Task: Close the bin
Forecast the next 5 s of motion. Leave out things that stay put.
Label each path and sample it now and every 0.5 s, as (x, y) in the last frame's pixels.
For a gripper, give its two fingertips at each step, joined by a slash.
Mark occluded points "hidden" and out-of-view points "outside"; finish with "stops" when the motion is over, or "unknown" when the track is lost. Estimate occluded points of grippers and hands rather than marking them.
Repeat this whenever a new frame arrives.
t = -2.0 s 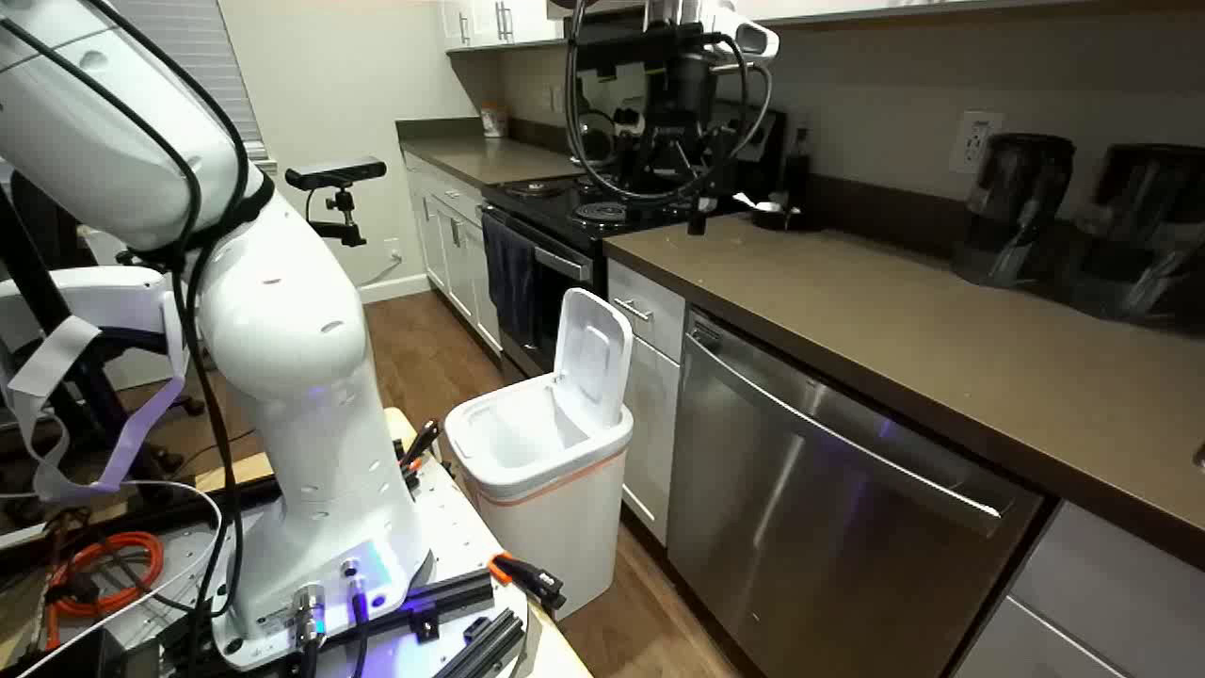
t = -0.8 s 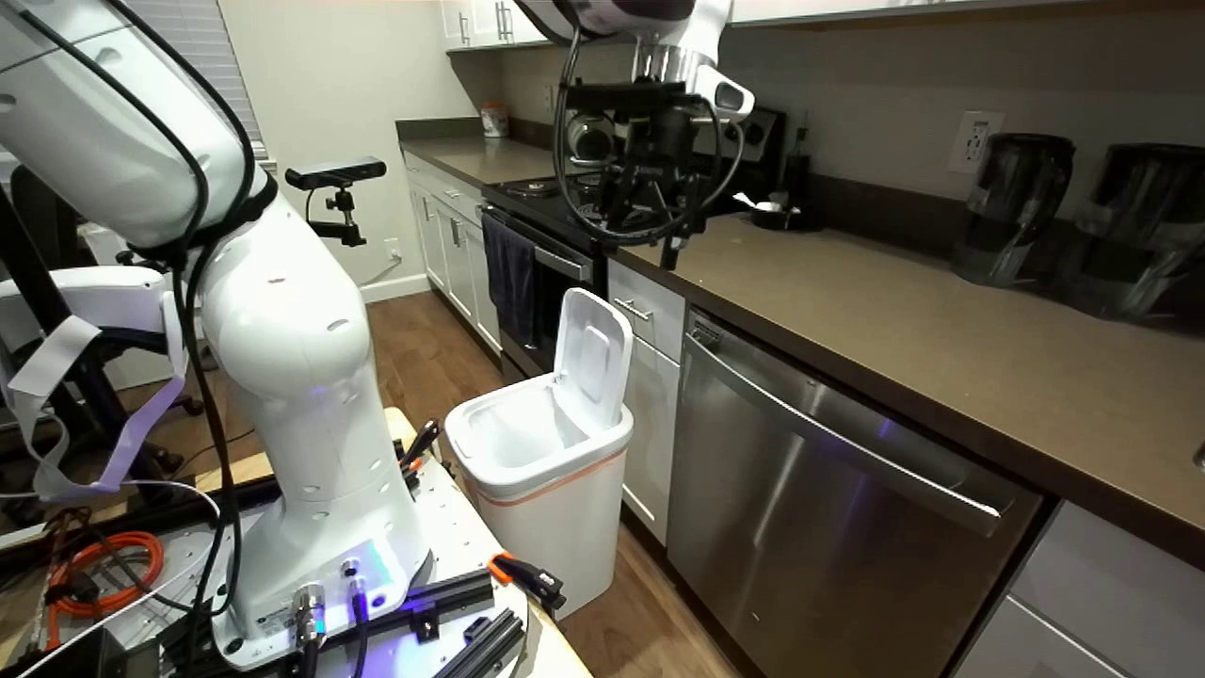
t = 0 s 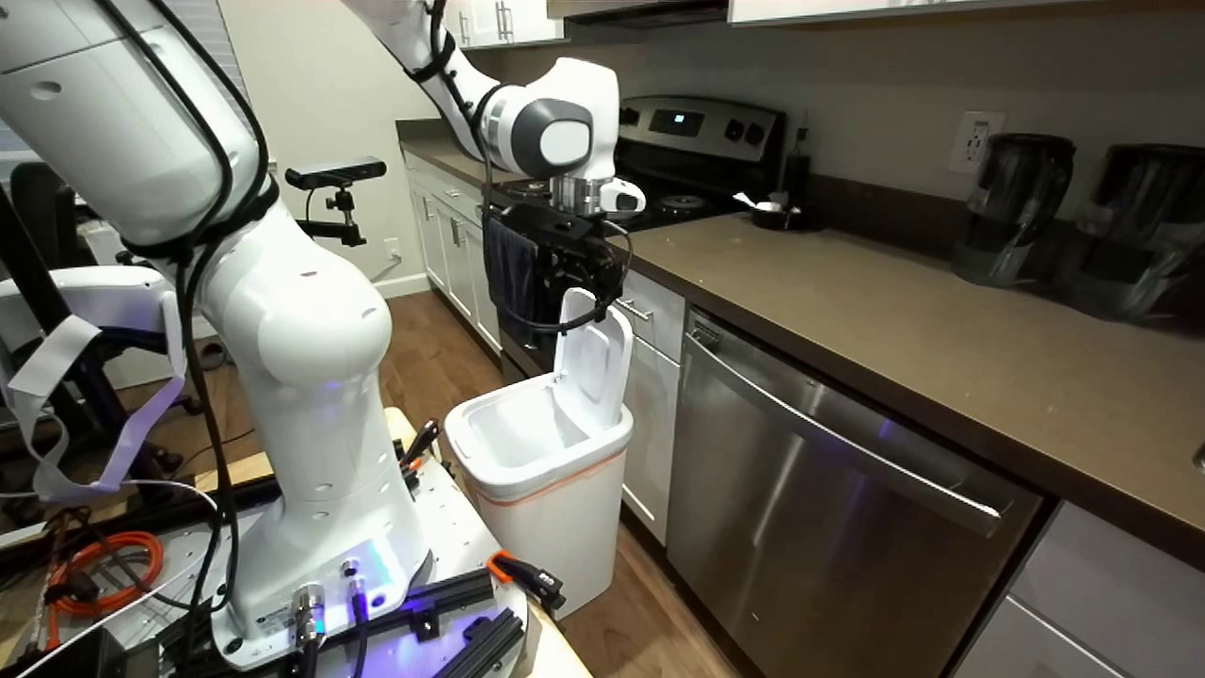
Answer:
gripper: (598, 320)/(557, 303) (589, 324)/(555, 305) (603, 347)/(573, 330) (611, 338)/(582, 323) (621, 316)/(591, 303) (627, 315)/(598, 301) (620, 316)/(601, 307) (610, 308)/(594, 300) (600, 300)/(598, 299) stops

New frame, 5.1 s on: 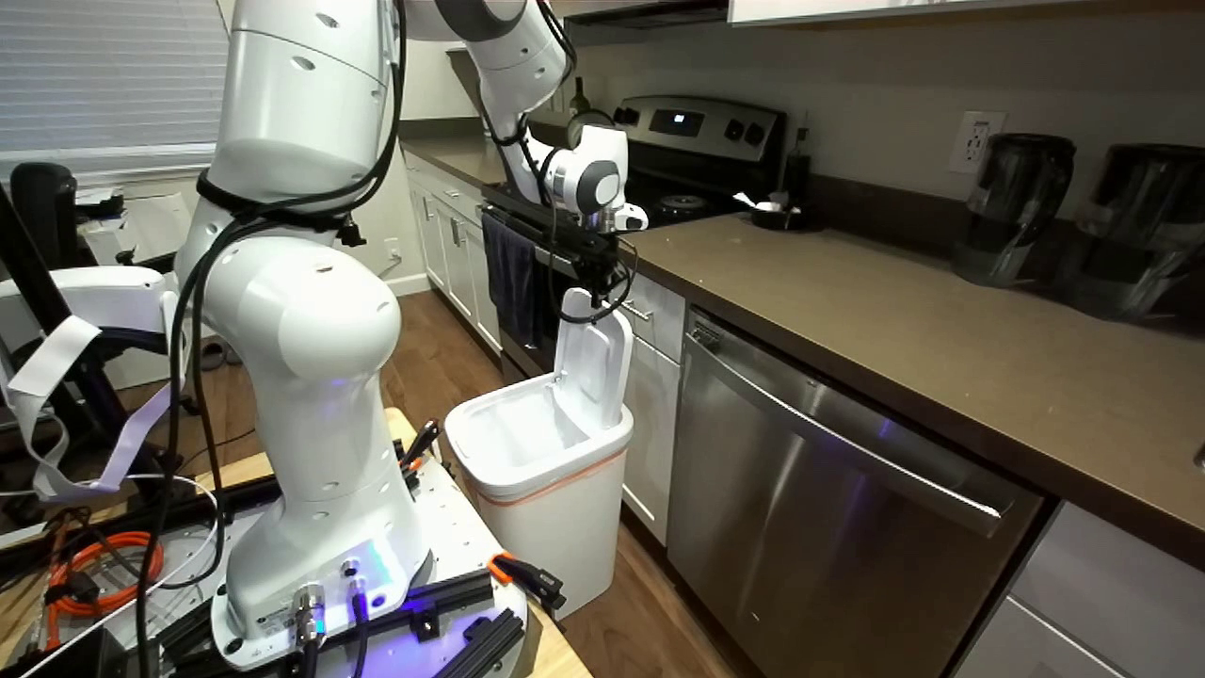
white bin lid: (591, 362) (592, 362) (594, 362) (591, 362) (591, 362) (591, 362) (591, 362) (591, 362) (591, 362) (584, 363) (567, 383)
gripper: (597, 307)/(596, 306) (603, 306)/(602, 305) (608, 304)/(606, 304) (611, 303)/(609, 302) (612, 303)/(610, 303) (611, 303)/(609, 302) (610, 303)/(608, 302) (610, 301)/(609, 300) (609, 303)/(607, 302) (595, 306)/(593, 306) (562, 357)/(561, 356)

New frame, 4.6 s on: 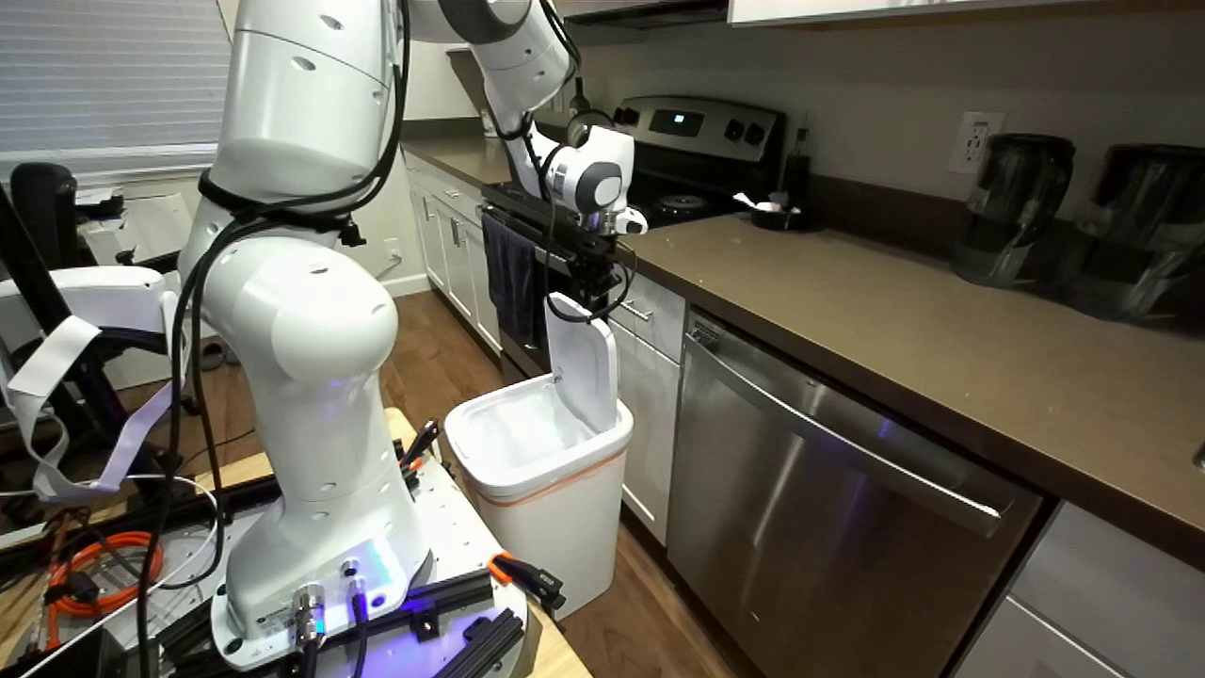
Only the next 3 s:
white bin lid: (582, 363) (563, 388) (545, 413) (541, 419) stops
gripper: (590, 308)/(588, 307) (556, 378)/(555, 377) (527, 431)/(525, 430) (500, 421)/(499, 419) (480, 434)/(478, 433) (476, 441)/(474, 440) (471, 441)/(469, 440)

